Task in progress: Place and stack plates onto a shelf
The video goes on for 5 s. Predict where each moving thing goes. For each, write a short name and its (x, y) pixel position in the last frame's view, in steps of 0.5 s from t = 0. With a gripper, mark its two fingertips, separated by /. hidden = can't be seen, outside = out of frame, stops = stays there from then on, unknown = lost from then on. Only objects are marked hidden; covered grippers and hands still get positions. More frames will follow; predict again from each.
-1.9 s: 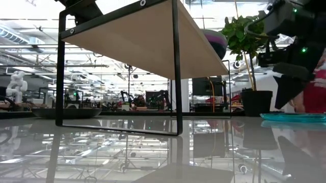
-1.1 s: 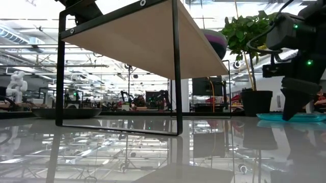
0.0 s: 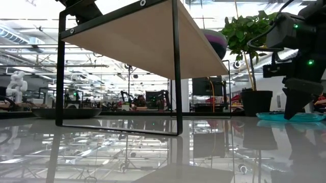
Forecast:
translucent teal plate: (291, 117) (287, 111) (282, 102) (276, 88) (264, 68) (247, 46) (224, 29) (204, 11) (192, 2) (171, 0) (148, 3)
robot's right gripper: (287, 112)/(287, 112) (282, 102)/(282, 102) (276, 86)/(276, 86) (271, 74)/(271, 74) (261, 56)/(261, 56) (241, 32)/(241, 32) (222, 18)/(222, 18) outside outside outside outside

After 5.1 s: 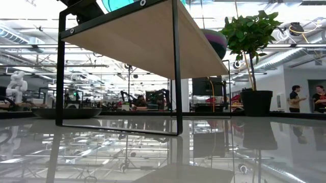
dark gray plate: (67, 113) (67, 113) (67, 113) (67, 113) (67, 113) (67, 113) (67, 113) (67, 113) (67, 113) (67, 113) (71, 106)
robot's left gripper: (111, 29)/(111, 25) (111, 29)/(111, 25) (111, 29)/(111, 25) (111, 29)/(111, 25) (108, 37)/(108, 34) (97, 62)/(97, 60) (78, 87)/(80, 86) (71, 104)/(74, 104) (77, 108)/(79, 109) (76, 115)/(77, 116) (78, 107)/(78, 107)
robot's right gripper: outside (162, 5)/(162, 5) (163, 11)/(163, 11) (164, 8)/(161, 7) outside outside outside outside outside outside outside

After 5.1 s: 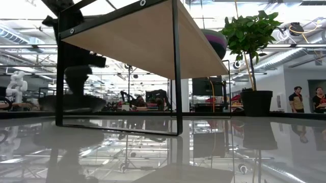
dark gray plate: (72, 104) (89, 77) (105, 50) (122, 31) (140, 23) (167, 11) (181, 25) (186, 35) (187, 37) (188, 39) (188, 40)
robot's left gripper: (81, 102)/(81, 103) (89, 80)/(89, 80) (101, 50)/(101, 50) (109, 22)/(108, 22) (123, 14)/(122, 14) outside (169, 15)/(169, 15) (172, 27)/(171, 27) (178, 25)/(176, 24) (180, 19)/(177, 16) outside

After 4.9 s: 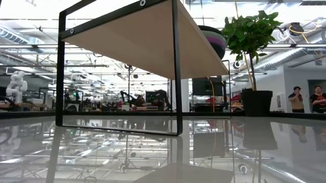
robot's left gripper: outside outside (103, 6)/(99, 2) (94, 28)/(94, 28) (87, 41)/(86, 41) (80, 46)/(80, 46) (80, 44)/(79, 43) (76, 40)/(75, 40) (71, 45)/(70, 45) (70, 38)/(70, 38) (70, 42)/(69, 42)
robot's right gripper: outside outside outside (275, 18)/(274, 18) (273, 37)/(273, 37) (272, 51)/(272, 51) (268, 52)/(268, 52) (265, 49)/(265, 49) (260, 46)/(260, 46) (259, 50)/(259, 50) (256, 51)/(256, 51)

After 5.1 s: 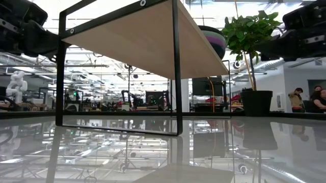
robot's left gripper: (70, 41)/(70, 41) (70, 43)/(70, 43) (72, 46)/(71, 45) (72, 46)/(72, 46) (71, 43)/(71, 43) (66, 35)/(66, 35) (74, 42)/(74, 41) stops

